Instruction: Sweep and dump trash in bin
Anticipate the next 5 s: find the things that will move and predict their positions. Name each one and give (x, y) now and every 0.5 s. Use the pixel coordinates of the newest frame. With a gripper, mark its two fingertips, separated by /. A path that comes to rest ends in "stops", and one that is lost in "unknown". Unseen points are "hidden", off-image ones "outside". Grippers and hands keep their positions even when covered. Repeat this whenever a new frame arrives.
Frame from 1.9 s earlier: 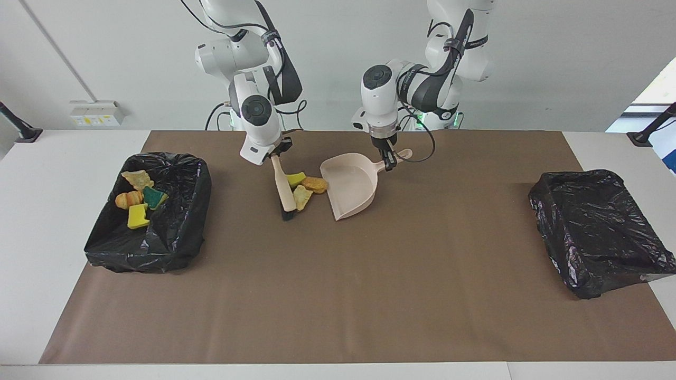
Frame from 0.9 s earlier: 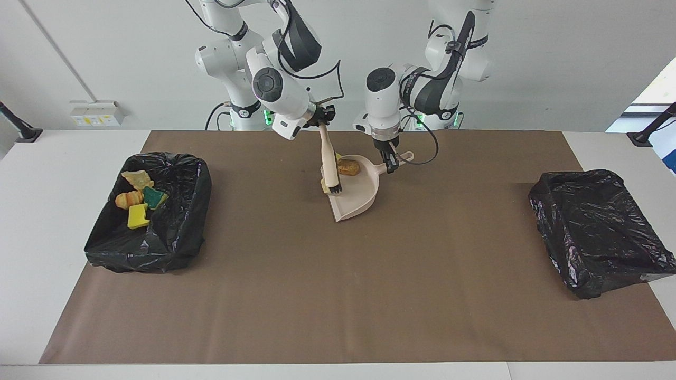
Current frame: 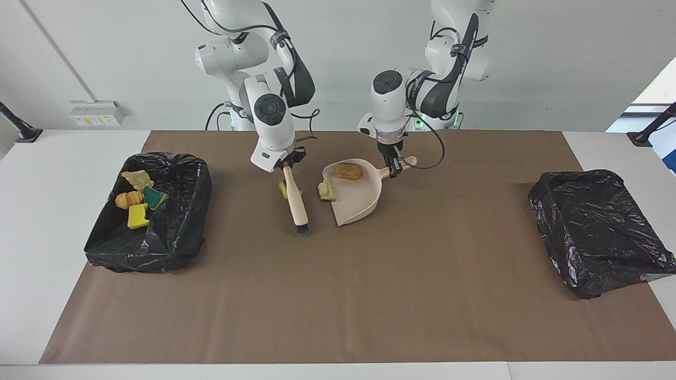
wooden hand brush: (295, 196) (316, 194) (316, 193) (289, 181) (300, 175) (323, 168) (319, 166) (308, 160) (305, 159) (307, 159) (319, 157)
pale pink dustpan: (355, 189) (355, 189) (355, 189) (355, 189) (355, 188) (356, 186) (357, 185) (358, 184) (371, 190) (409, 197) (468, 198)
yellow and green sponge: (285, 190) (325, 189) (314, 184) (314, 187) (316, 186) (335, 180) (333, 179) (333, 178) (344, 183) (376, 188) (432, 188)
brown bread roll: (349, 171) (349, 171) (349, 171) (349, 171) (349, 170) (351, 168) (352, 166) (355, 166) (368, 171) (403, 176) (456, 174)
pale croissant piece: (326, 189) (330, 189) (328, 189) (328, 189) (328, 188) (348, 184) (346, 183) (347, 183) (360, 188) (396, 194) (455, 194)
robot's left gripper: (389, 170)/(393, 177) (389, 170)/(393, 177) (389, 170)/(393, 177) (389, 170)/(393, 177) (389, 170)/(392, 177) (391, 169)/(394, 176) (392, 169)/(394, 176) (394, 171)/(396, 178) (409, 180)/(411, 187) (447, 188)/(449, 196) (509, 187)/(514, 196)
robot's right gripper: (282, 167)/(290, 166) (310, 163)/(317, 161) (315, 160)/(322, 159) (277, 148)/(285, 146) (285, 146)/(292, 144) (314, 138)/(321, 136) (306, 138)/(313, 136) (292, 128)/(299, 126) (288, 127)/(295, 125) (287, 127)/(295, 126) (317, 126)/(325, 126)

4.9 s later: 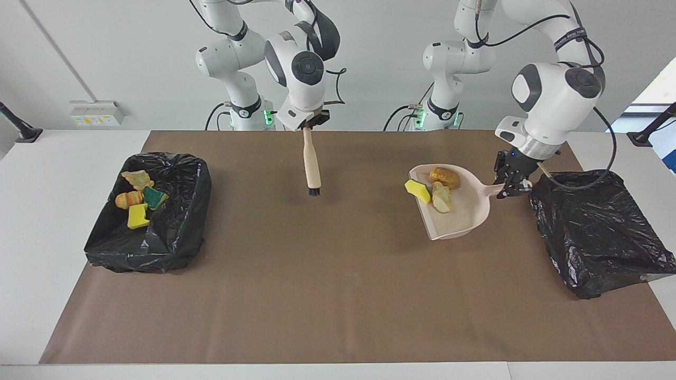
wooden hand brush: (312, 159) (341, 152) stops
pale pink dustpan: (455, 201) (505, 191) (553, 183) (596, 186) (631, 191) (649, 200) (658, 201) (668, 196) (665, 194) (622, 197) (521, 214)
yellow and green sponge: (417, 191) (473, 181) (523, 170) (565, 172) (599, 179) (607, 195) (590, 211) (593, 212) (601, 213) hidden (601, 213)
brown bread roll: (444, 177) (491, 166) (533, 159) (575, 163) (613, 168) (637, 177) (622, 183) (584, 187) (571, 186) stops
pale croissant piece: (441, 196) (494, 188) (544, 182) (587, 186) (623, 191) (640, 199) (641, 204) (636, 206) (587, 225) stops
robot's left gripper: (497, 188)/(501, 197) (541, 180)/(548, 189) (586, 172)/(594, 181) (636, 164)/(646, 172) outside outside outside outside outside outside (578, 185)/(585, 196)
robot's right gripper: (304, 127)/(311, 127) (339, 122)/(346, 122) (339, 127)/(345, 127) (339, 134)/(345, 134) (333, 133)/(352, 134) (329, 145)/(355, 145) (290, 158)/(320, 157) (248, 160)/(282, 160) (216, 150)/(250, 153) (174, 121)/(210, 125) (147, 106)/(184, 110)

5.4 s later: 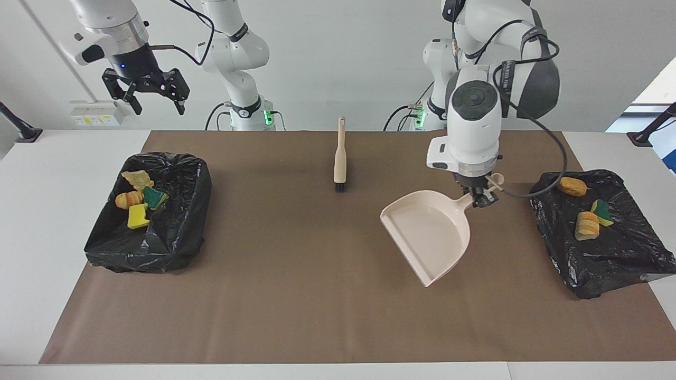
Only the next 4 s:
pale pink dustpan: (431, 232) (371, 252) (349, 252) (338, 263) stops
robot's left gripper: (472, 196)/(480, 204) (388, 205)/(398, 209) (349, 206)/(360, 207) (337, 220)/(348, 221) (333, 219)/(343, 220) (332, 222)/(361, 223) (395, 207)/(428, 208) (461, 154)/(498, 158) (504, 113)/(543, 118)

